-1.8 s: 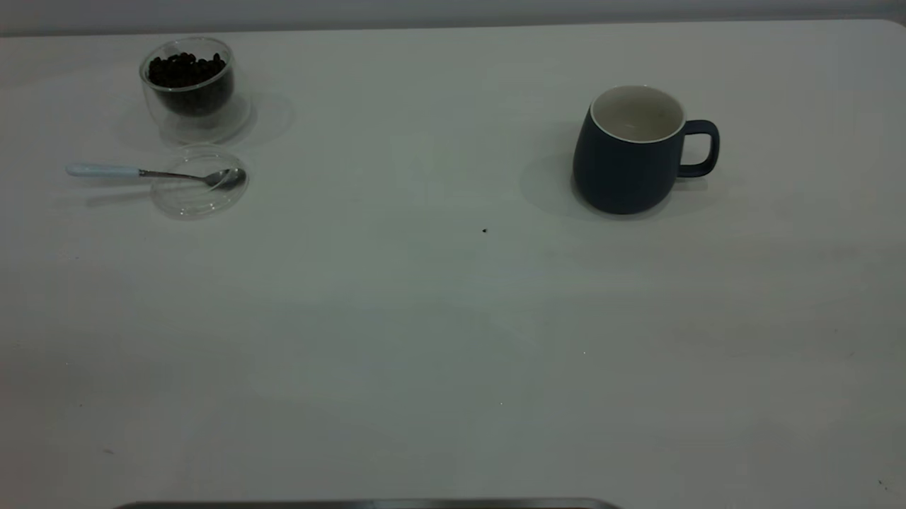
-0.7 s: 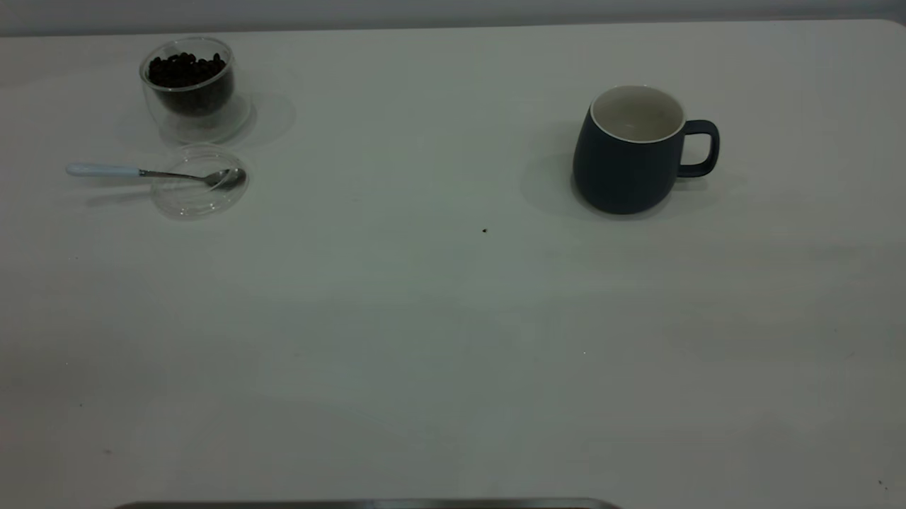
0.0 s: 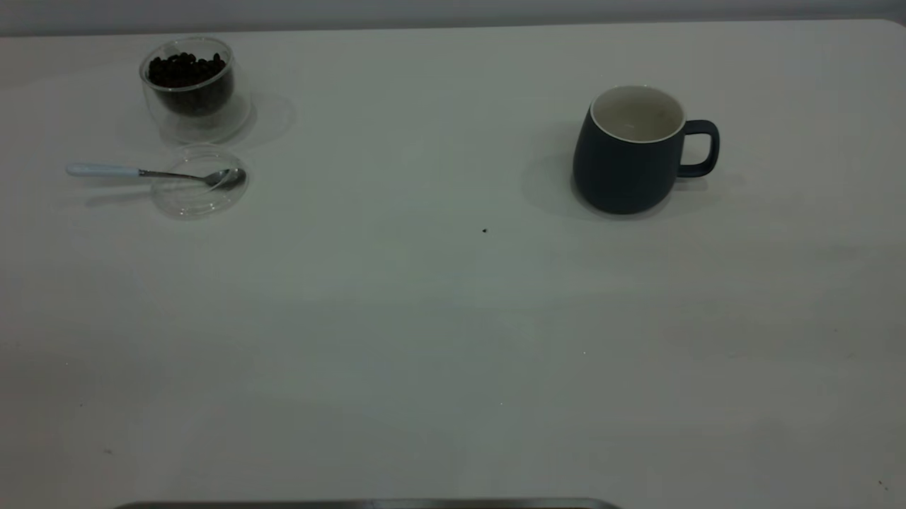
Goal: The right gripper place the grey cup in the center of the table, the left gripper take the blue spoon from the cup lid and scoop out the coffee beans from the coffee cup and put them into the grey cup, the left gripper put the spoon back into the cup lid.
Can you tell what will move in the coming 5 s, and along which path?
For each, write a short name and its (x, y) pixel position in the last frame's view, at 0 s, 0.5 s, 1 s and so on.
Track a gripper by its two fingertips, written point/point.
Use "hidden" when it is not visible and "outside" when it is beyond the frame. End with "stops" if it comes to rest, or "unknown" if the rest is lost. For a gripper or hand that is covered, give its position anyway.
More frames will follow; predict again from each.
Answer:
dark grey mug: (637, 150) (637, 150) (637, 150) (637, 150) (637, 150) (637, 150) (637, 150) (625, 154) (575, 158) (517, 161) (474, 163)
robot's right gripper: outside outside outside outside/(871, 4) (713, 79)/(751, 87) (677, 98)/(710, 104) (667, 120)/(699, 125) (636, 115)/(667, 123) (562, 131)/(594, 138) (505, 119)/(537, 127) (459, 99)/(492, 106)

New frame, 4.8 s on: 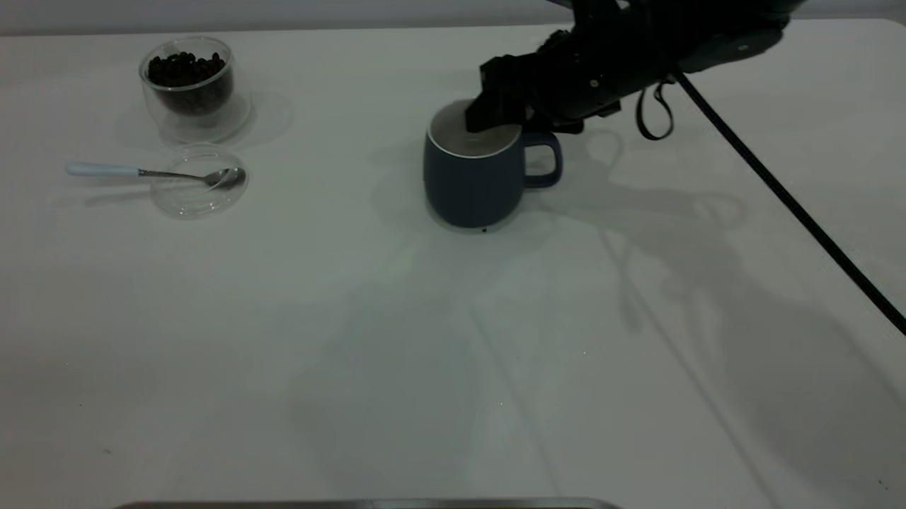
dark grey mug: (483, 163) (461, 163) (439, 163) (430, 163) stops
robot's right gripper: (481, 117)/(515, 124) (439, 103)/(472, 110) (431, 120)/(464, 127) (459, 94)/(488, 101) outside/(571, 16) outside outside outside outside outside outside

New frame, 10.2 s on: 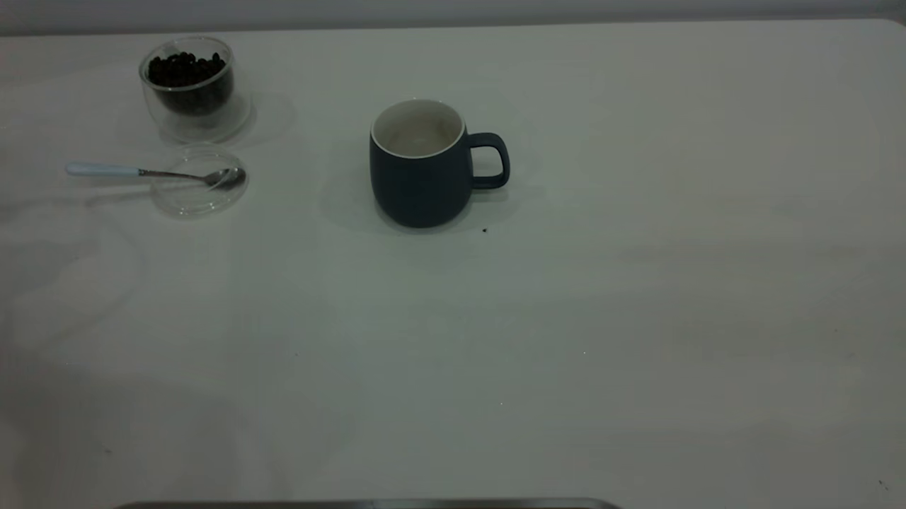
robot's left gripper: outside outside outside outside outside outside outside (22, 170)/(41, 146) (58, 149)/(72, 125) (74, 166)/(89, 145) (87, 177)/(100, 155)

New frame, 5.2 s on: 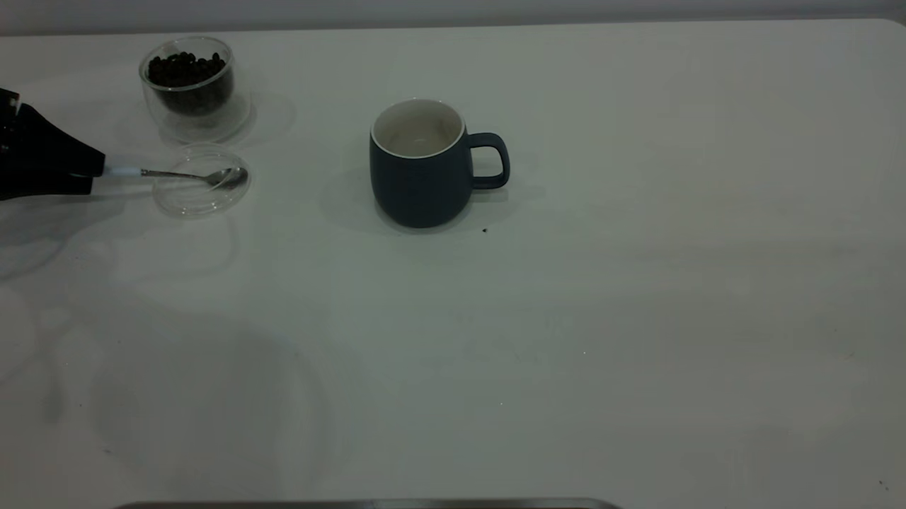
blue-handled spoon: (160, 174) (164, 168) (168, 167) hidden hidden hidden hidden (146, 64) (153, 74) (146, 62) (127, 61)
clear cup lid: (201, 181) (204, 178) (208, 173) (218, 175) (228, 178) stops
robot's left gripper: (89, 175)/(100, 156) (93, 170)/(97, 161) (98, 160)/(99, 153) (59, 113)/(60, 106) outside (37, 38)/(40, 28) (50, 48)/(54, 39) (79, 52)/(83, 44) (94, 78)/(97, 69) (85, 63)/(86, 53) (52, 65)/(53, 54)

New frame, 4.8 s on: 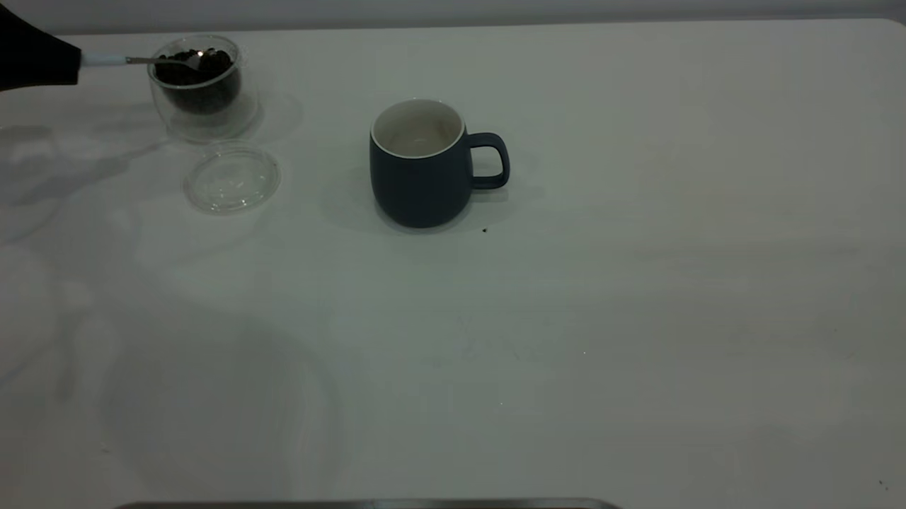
blue-handled spoon: (139, 61) (110, 61) (110, 61) (111, 59) (115, 46) (119, 33) (130, 29) (165, 29) (232, 31) (277, 33) (307, 28)
robot's left gripper: (73, 63)/(74, 53) (41, 65)/(42, 55) (41, 65)/(42, 54) (41, 64)/(42, 53) (25, 35)/(26, 23) (52, 29)/(53, 18) (58, 30)/(58, 18) (106, 27)/(108, 16) (181, 28)/(183, 16) (239, 32)/(242, 21) (239, 16)/(242, 5)

